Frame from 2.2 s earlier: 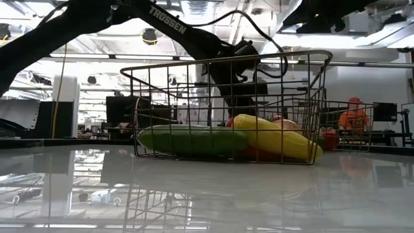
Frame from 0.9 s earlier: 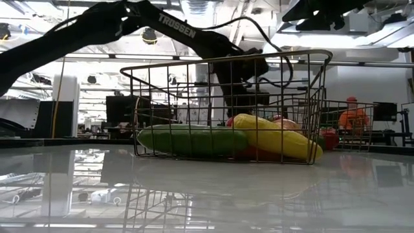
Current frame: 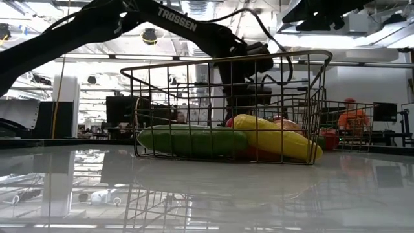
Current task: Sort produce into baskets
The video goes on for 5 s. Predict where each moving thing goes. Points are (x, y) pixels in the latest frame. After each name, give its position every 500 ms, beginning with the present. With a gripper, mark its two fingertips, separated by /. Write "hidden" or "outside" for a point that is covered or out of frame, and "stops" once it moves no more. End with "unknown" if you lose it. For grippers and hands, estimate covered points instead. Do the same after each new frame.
robot's left gripper: (248, 132)/(247, 141) (264, 127)/(261, 137) (261, 136)/(257, 145) (256, 132)/(253, 143) (243, 127)/(244, 131) (226, 125)/(227, 125) (213, 118)/(209, 118) (210, 125)/(200, 127) (213, 125)/(197, 127) (215, 137)/(197, 140) (209, 138)/(194, 141)

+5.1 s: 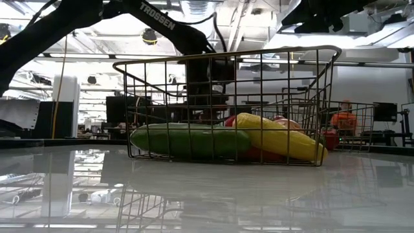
yellow lemon: hidden hidden hidden hidden (233, 105) (265, 75) (273, 72) (287, 102) (296, 122) stops
robot's left gripper: (207, 138)/(192, 141) (197, 137)/(186, 140) (200, 138)/(192, 140) (205, 129)/(197, 131) (231, 108)/(226, 108) (262, 79)/(260, 76) (269, 73)/(275, 72) (273, 79)/(281, 78) (267, 71)/(275, 68) (223, 33)/(227, 27) (172, 29)/(173, 21)
robot's right gripper: (282, 23)/(295, 31) (282, 23)/(295, 32) (282, 23)/(295, 32) (282, 23)/(295, 31) (282, 23)/(295, 31) (282, 23)/(295, 31) (282, 23)/(295, 31) (282, 24)/(296, 32) (283, 26)/(296, 33) (285, 38)/(298, 45) (297, 36)/(306, 50)

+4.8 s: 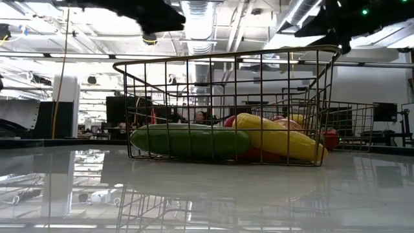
robot's left gripper: (188, 28)/(190, 22) (157, 45)/(158, 39) (135, 57)/(136, 51) (119, 58)/(117, 51) (115, 66)/(112, 60) (116, 58)/(112, 52) (116, 56)/(112, 44) (115, 69)/(111, 63) stops
robot's right gripper: (293, 35)/(303, 47) (296, 53)/(304, 68) (304, 66)/(310, 79) (318, 52)/(320, 67) (320, 50)/(320, 68) (321, 64)/(323, 84) (321, 69)/(324, 87) stops

